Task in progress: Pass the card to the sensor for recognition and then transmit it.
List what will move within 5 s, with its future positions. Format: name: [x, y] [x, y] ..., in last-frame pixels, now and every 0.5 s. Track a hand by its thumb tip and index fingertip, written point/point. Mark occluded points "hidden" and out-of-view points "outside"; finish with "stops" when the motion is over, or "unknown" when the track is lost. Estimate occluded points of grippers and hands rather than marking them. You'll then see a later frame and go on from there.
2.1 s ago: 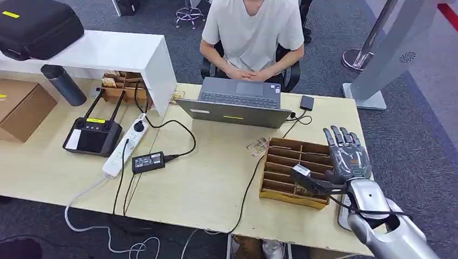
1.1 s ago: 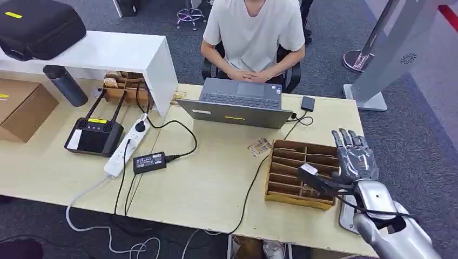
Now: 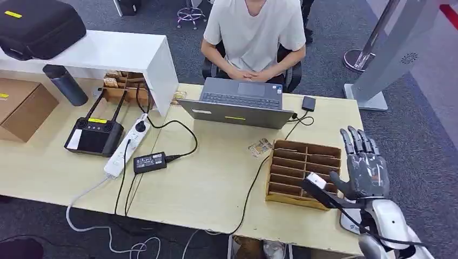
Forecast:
robot right hand: [332, 172]/[342, 129] [331, 176]/[339, 133] [329, 180]/[336, 137] [328, 183]/[333, 140] [327, 184]/[333, 140] [325, 178]/[329, 134] [321, 175]/[326, 131] [315, 167]/[318, 124] [327, 169]/[324, 124] [328, 167]/[322, 123] [329, 166]/[320, 123]

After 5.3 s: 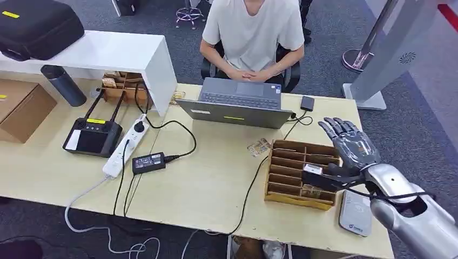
robot right hand: [330, 165]/[319, 122] [317, 161]/[305, 118] [304, 156]/[291, 114] [292, 153]/[277, 112] [284, 155]/[267, 114] [282, 150]/[268, 109] [282, 145]/[272, 104] [285, 148]/[277, 107] [294, 158]/[287, 116] [304, 168]/[297, 125] [306, 168]/[300, 126]
human hand on the left: [250, 73]/[253, 79] [250, 73]/[253, 79] [250, 73]/[253, 79] [250, 73]/[253, 79] [250, 73]/[253, 79] [250, 73]/[253, 79] [250, 73]/[253, 79] [250, 73]/[253, 79] [234, 76]/[233, 81] [219, 79]/[214, 83] [224, 79]/[221, 84]
human hand on the right: [249, 73]/[243, 77] [249, 73]/[243, 77] [249, 73]/[243, 77] [249, 73]/[242, 77] [248, 73]/[242, 77] [248, 73]/[242, 77] [248, 73]/[242, 77] [248, 73]/[242, 77] [264, 79]/[261, 84] [280, 86]/[280, 91] [273, 84]/[273, 89]

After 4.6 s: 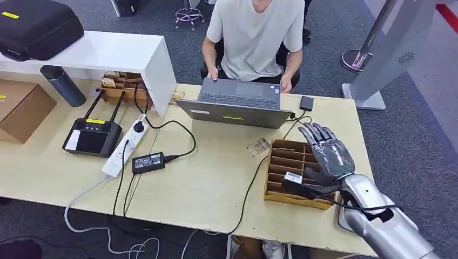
robot right hand: [306, 170]/[299, 127] [306, 168]/[300, 126] [307, 167]/[302, 125] [306, 165]/[302, 123] [307, 164]/[303, 121] [313, 162]/[309, 119] [317, 161]/[313, 118] [319, 158]/[315, 122] [321, 153]/[317, 133] [321, 149]/[318, 141] [321, 149]/[319, 138]
human hand on the left: [215, 79]/[210, 84] [226, 79]/[224, 84] [237, 78]/[237, 84] [245, 78]/[246, 84] stops
human hand on the right: [283, 87]/[284, 92] [271, 84]/[270, 89] [259, 80]/[257, 85] [252, 77]/[248, 83] [250, 76]/[245, 82] [249, 76]/[244, 82] [245, 76]/[243, 82] [242, 76]/[242, 82] [242, 76]/[242, 82] [242, 76]/[242, 82] [249, 83]/[251, 89]

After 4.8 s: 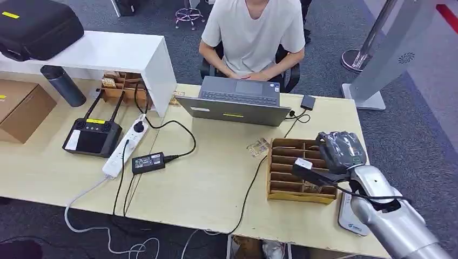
robot right hand: [321, 148]/[318, 141] [321, 151]/[320, 133] [320, 155]/[321, 125] [319, 158]/[323, 117] [315, 156]/[317, 114] [311, 153]/[310, 112] [311, 155]/[309, 114] [314, 160]/[313, 120] [318, 160]/[317, 128] [323, 157]/[321, 137] [327, 155]/[325, 147]
human hand on the left: [247, 78]/[248, 84] [245, 78]/[247, 84] [244, 78]/[245, 84] [242, 79]/[243, 84] [240, 79]/[242, 85] [239, 79]/[240, 86] [235, 81]/[237, 87] [228, 82]/[229, 89] [230, 81]/[231, 88] [234, 80]/[236, 87] [238, 79]/[240, 86]
human hand on the right: [242, 76]/[242, 82] [260, 93]/[264, 100] [278, 111]/[287, 118] [296, 128]/[309, 137] [308, 130]/[320, 141] [320, 132]/[330, 145] [329, 147]/[338, 162] [330, 188]/[339, 195] [331, 167]/[340, 171] [333, 129]/[340, 133] [335, 91]/[341, 95]

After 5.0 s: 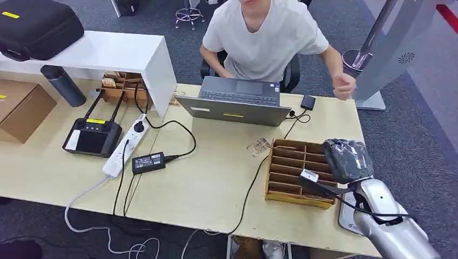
thin printed card: hidden hidden hidden [321, 148] [321, 148] [322, 150] [324, 152] [325, 153] [325, 154] stops
robot right hand: [327, 155]/[325, 147] [328, 156]/[326, 147] [327, 157]/[329, 137] [327, 159]/[334, 119] [328, 161]/[335, 122] [323, 158]/[326, 118] [317, 155]/[317, 115] [315, 156]/[314, 116] [315, 158]/[314, 118] [323, 161]/[321, 121] [331, 164]/[330, 123]
human hand on the right: [335, 91]/[341, 95] [252, 78]/[250, 84] [256, 79]/[253, 85] [254, 79]/[250, 84] [281, 98]/[285, 107] [301, 126]/[311, 136] [303, 136]/[312, 148] [307, 139]/[320, 149] [316, 141]/[327, 149] [320, 130]/[329, 136] [304, 99]/[309, 103]

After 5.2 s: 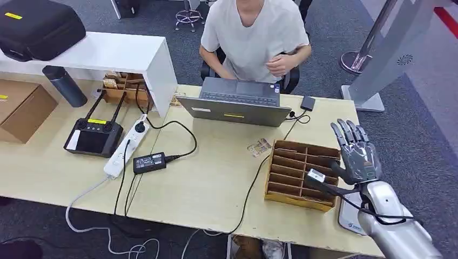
wooden compartment organizer: [303, 176] [303, 176] [304, 176] [305, 178] [310, 183] [315, 187] stops
thin printed card: [326, 157] [326, 157] [327, 156] [332, 157] [340, 164] [361, 164] [379, 147] [383, 133] [385, 128] [380, 97] [374, 68]
robot right hand: [333, 164]/[332, 124] [333, 165]/[333, 126] [336, 160]/[334, 145] [340, 158]/[337, 150] [348, 165]/[344, 157] [370, 163]/[367, 154] [388, 145]/[385, 135] [396, 127]/[394, 118] [399, 122]/[396, 113] [393, 89]/[390, 80] [385, 58]/[382, 49]
human hand on the right: [270, 61]/[266, 65] [256, 75]/[255, 80] [255, 78]/[252, 84] [255, 79]/[251, 84] [258, 79]/[254, 84] [255, 78]/[252, 84] [257, 53]/[253, 57] [320, 82]/[311, 94] [333, 94]/[322, 108] [339, 95]/[326, 108] [339, 91]/[326, 102]

